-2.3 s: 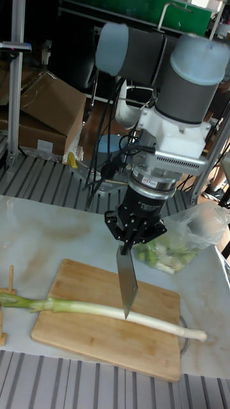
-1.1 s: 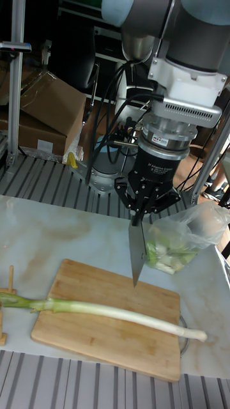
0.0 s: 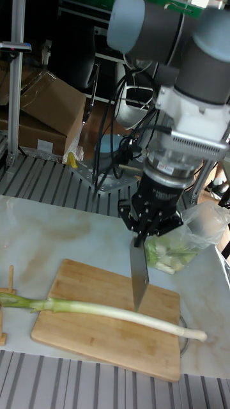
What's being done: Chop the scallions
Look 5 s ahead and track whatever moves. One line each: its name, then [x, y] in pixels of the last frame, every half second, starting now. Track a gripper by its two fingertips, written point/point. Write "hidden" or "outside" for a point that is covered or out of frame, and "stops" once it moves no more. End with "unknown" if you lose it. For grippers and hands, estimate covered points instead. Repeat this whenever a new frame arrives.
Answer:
steel cleaver: [139, 270] [135, 293] [131, 313] [124, 324] stops
black two-finger gripper: [137, 240]/[142, 242] [134, 263]/[139, 265] [130, 284]/[135, 285] [123, 295]/[129, 296] [123, 297]/[128, 298] stops

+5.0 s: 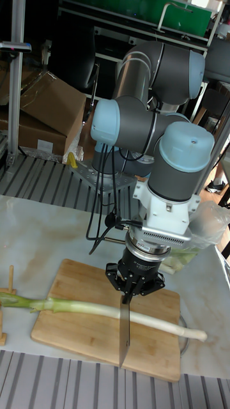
steel cleaver: [125, 325] [125, 324] [125, 324] [124, 325] [124, 325] [124, 325] [124, 327] [125, 330] [125, 333] [125, 335] [124, 336]
black two-finger gripper: [124, 298]/[129, 299] [124, 297]/[129, 298] [124, 297]/[129, 298] [123, 298]/[128, 299] [123, 298]/[128, 300] [123, 299]/[128, 300] [124, 300]/[129, 302] [124, 303]/[129, 304] [125, 306]/[130, 307] [125, 307]/[130, 309] [124, 309]/[129, 310]

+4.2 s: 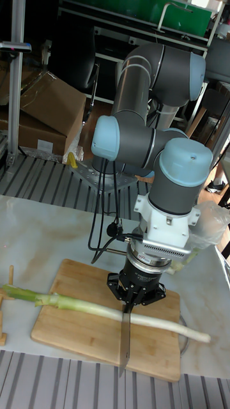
steel cleaver: [125, 334] [124, 336] [123, 337] [124, 337] [122, 335] [119, 331] [120, 329] [120, 326] [121, 322] [122, 318] [122, 317]
long green and white scallion: [106, 312] [105, 313] [104, 314] [104, 314] [103, 313] [101, 311] [101, 310] [101, 308] [101, 305] [102, 303] [102, 303]
black two-finger gripper: [125, 307]/[130, 308] [125, 308]/[130, 309] [124, 309]/[129, 311] [124, 309]/[129, 311] [123, 307]/[128, 308] [120, 303]/[125, 304] [120, 301]/[125, 303] [120, 298]/[126, 300] [121, 295]/[126, 296] [121, 292]/[126, 293] [121, 290]/[126, 292]

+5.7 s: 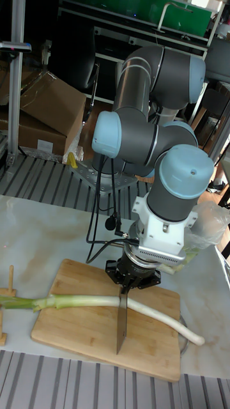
steel cleaver: [123, 314] [120, 320] [119, 323] [118, 325] [117, 326] [116, 330] [116, 328] [115, 325] [115, 323] [115, 319] [115, 315]
long green and white scallion: [102, 302] [101, 303] [100, 304] [100, 304] [100, 305] [99, 308] [98, 308] [98, 307] [97, 306] [97, 305] [97, 303]
black two-finger gripper: [122, 289]/[127, 290] [120, 293]/[125, 294] [119, 295]/[124, 297] [118, 297]/[123, 299] [117, 299]/[122, 300] [116, 302]/[121, 303] [116, 301]/[121, 302] [115, 298]/[120, 299] [114, 295]/[119, 296] [115, 292]/[120, 293] [115, 289]/[120, 290]

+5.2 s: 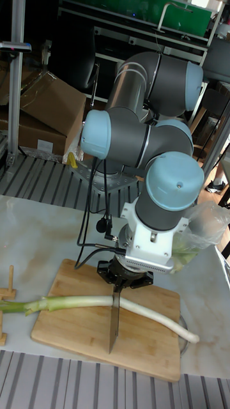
steel cleaver: [115, 313] [114, 315] [114, 318] [113, 318] [113, 317] [114, 315] [114, 312] [114, 311] [115, 313] [113, 318] [112, 322]
black two-finger gripper: [115, 287]/[120, 288] [114, 289]/[119, 290] [114, 291]/[119, 292] [113, 291]/[118, 292] [113, 291]/[118, 292] [113, 289]/[118, 290] [114, 286]/[119, 287] [115, 284]/[120, 285] [115, 286]/[120, 288] [113, 290]/[118, 291] [111, 293]/[116, 295]

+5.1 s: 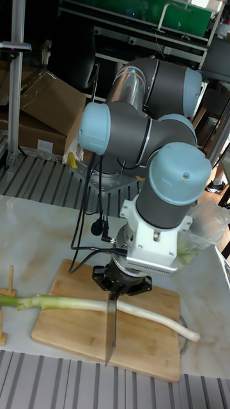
steel cleaver: [111, 323] [118, 307] [125, 292] [131, 275] [131, 249] [129, 235] [127, 232] [125, 233] [122, 236] [118, 240] [116, 243]
black two-finger gripper: [111, 294]/[116, 295] [118, 279]/[123, 281] [125, 265]/[130, 266] [130, 248]/[136, 250] [131, 224]/[136, 225] [129, 210]/[134, 211] [127, 208]/[132, 209] [125, 208]/[130, 209] [121, 211]/[127, 212] [118, 214]/[123, 215] [115, 217]/[120, 218]

